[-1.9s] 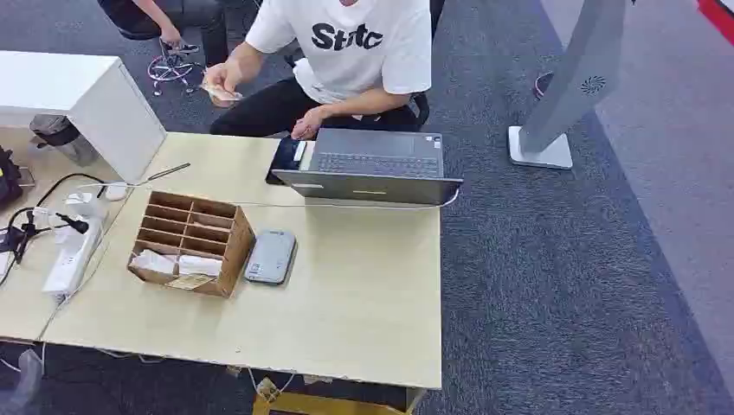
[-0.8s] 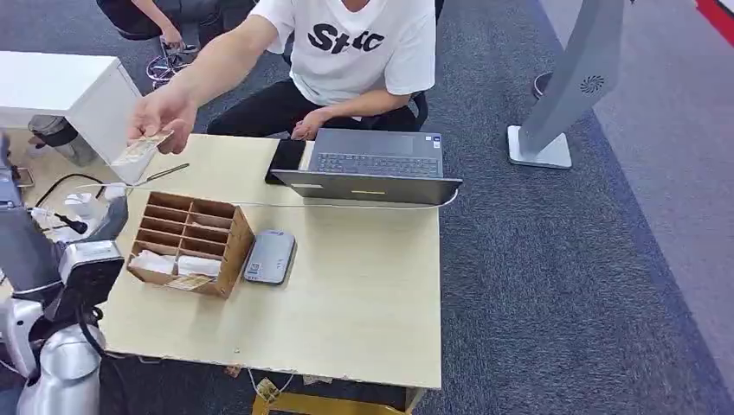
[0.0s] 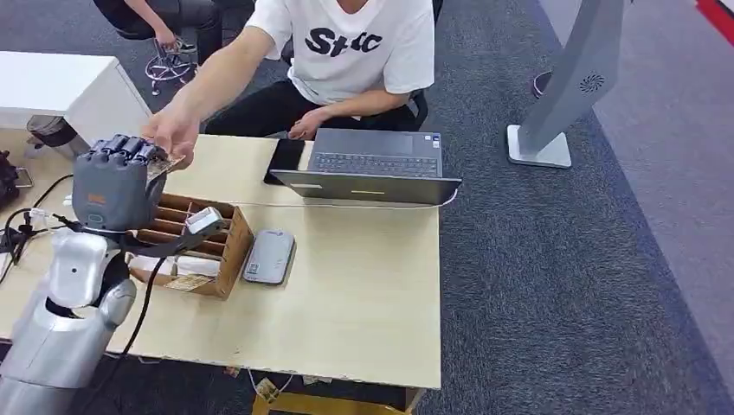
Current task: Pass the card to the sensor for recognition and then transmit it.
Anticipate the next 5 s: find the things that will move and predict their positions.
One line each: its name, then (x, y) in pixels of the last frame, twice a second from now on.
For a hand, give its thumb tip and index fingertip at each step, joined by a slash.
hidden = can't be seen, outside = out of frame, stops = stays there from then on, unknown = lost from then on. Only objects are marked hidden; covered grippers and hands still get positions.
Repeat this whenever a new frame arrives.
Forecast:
pale printed card: (158, 169) (197, 189) (235, 209) (266, 229) (265, 247) (263, 262) (259, 263) hidden (198, 124) (252, 113) (278, 107)
grey robot hand: (162, 173)/(161, 155) (201, 192)/(202, 176) (240, 211)/(243, 197) (270, 230)/(276, 218) (267, 248)/(273, 238) (264, 263)/(270, 253) (257, 252)/(261, 242) (231, 197)/(234, 187) (184, 138)/(186, 118) (176, 151)/(167, 97) (192, 191)/(178, 117)
human hand on the left: (162, 154)/(149, 154) (168, 150)/(156, 148) (174, 147)/(162, 143) (179, 144)/(168, 139) (180, 144)/(168, 139) (180, 145)/(169, 139) (182, 146)/(170, 141) (185, 143)/(177, 142) (197, 121)/(200, 133) (244, 110)/(240, 119) (274, 103)/(265, 112)
human hand on the right: (295, 124)/(289, 135) (294, 123)/(288, 134) (294, 121)/(287, 133) (294, 121)/(287, 132) (294, 121)/(287, 133) (294, 122)/(288, 133) (294, 123)/(288, 134) (291, 125)/(285, 135) (285, 128)/(281, 134) (279, 117)/(275, 123) (281, 97)/(270, 110)

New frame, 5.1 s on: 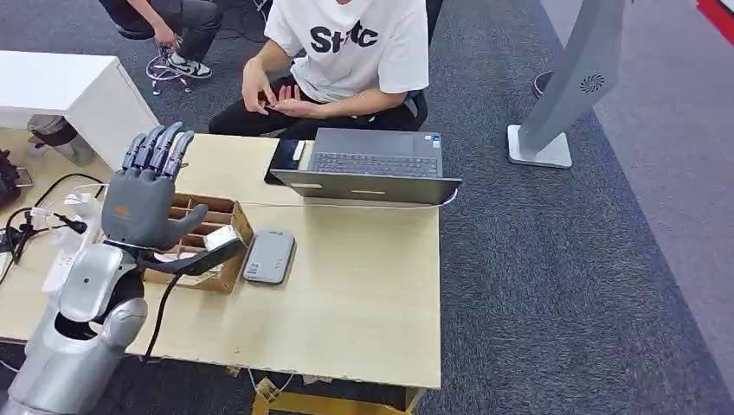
tan card: (194, 279) (193, 277) (193, 277) (193, 277) (193, 277) (193, 277) (193, 277) (195, 277) (199, 275) (200, 271) (183, 237)
grey robot hand: (203, 207)/(189, 133) (206, 292)/(211, 220) (197, 301)/(205, 230) (195, 304)/(204, 236) (192, 307)/(202, 240) (188, 306)/(196, 240) (190, 299)/(196, 237) (195, 291)/(199, 248) (198, 282)/(199, 264) (200, 274)/(198, 260) (183, 241)/(179, 229)
human hand on the left: (274, 103)/(266, 114) (276, 118)/(273, 124) (281, 118)/(275, 125) (281, 119)/(275, 127) (287, 121)/(281, 131) (286, 124)/(278, 132) (248, 150)/(238, 156) (209, 191)/(192, 197) stops
human hand on the right: (283, 89)/(270, 108) (289, 99)/(276, 118) (290, 103)/(280, 123) (290, 105)/(279, 125) (292, 110)/(283, 129) (293, 115)/(285, 130) (289, 114)/(278, 127) (288, 115)/(276, 127) stops

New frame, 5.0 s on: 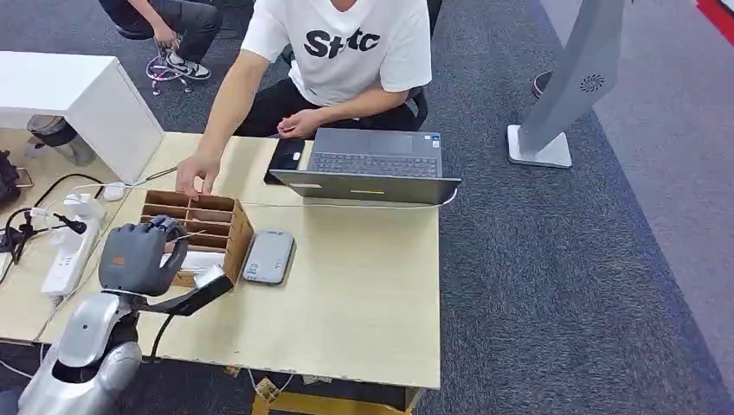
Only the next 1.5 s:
tan card: (183, 237) (131, 198) (148, 191) (165, 183)
grey robot hand: (183, 241)/(179, 229) (135, 199)/(130, 188) (141, 198)/(136, 188) (161, 206)/(142, 159)
human hand on the left: (206, 193)/(195, 198) (182, 175)/(170, 189) (155, 186)/(141, 193) (170, 167)/(158, 179)

